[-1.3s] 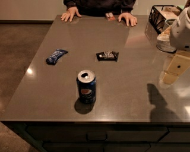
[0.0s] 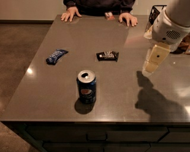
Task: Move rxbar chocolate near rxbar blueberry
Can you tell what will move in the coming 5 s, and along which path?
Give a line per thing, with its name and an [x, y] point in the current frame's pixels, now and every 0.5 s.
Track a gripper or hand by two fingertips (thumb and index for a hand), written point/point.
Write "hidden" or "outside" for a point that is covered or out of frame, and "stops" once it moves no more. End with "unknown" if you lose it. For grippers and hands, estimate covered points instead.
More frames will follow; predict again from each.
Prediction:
black chocolate RXBAR: [107, 56] [107, 56] [107, 56] [107, 56] [107, 56] [107, 56] [107, 58] [99, 57] [88, 56] [78, 55] [72, 55]
robot gripper: [145, 75]/[145, 36] [132, 71]/[134, 36] [123, 68]/[125, 38] [116, 68]/[120, 41] [110, 66]/[115, 45] [106, 63]/[110, 49] [104, 61]/[106, 55] [97, 57]/[99, 53] [86, 54]/[88, 51] [75, 53]/[77, 50] [70, 53]/[71, 50]
human hand on the left: [81, 16]/[71, 21] [84, 10]/[80, 14] [81, 14]/[78, 15] [59, 15]/[61, 16] [53, 14]/[54, 18] [53, 13]/[52, 19] [53, 14]/[52, 19] [66, 16]/[58, 19] [71, 17]/[59, 19] stops

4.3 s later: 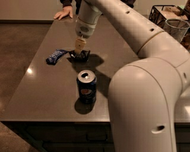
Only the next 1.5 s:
black chocolate RXBAR: [80, 55] [74, 55] [68, 54] [65, 54]
robot gripper: [77, 53]/[79, 50] [72, 53]/[73, 50] [66, 52]/[68, 50] [63, 52]/[64, 49]

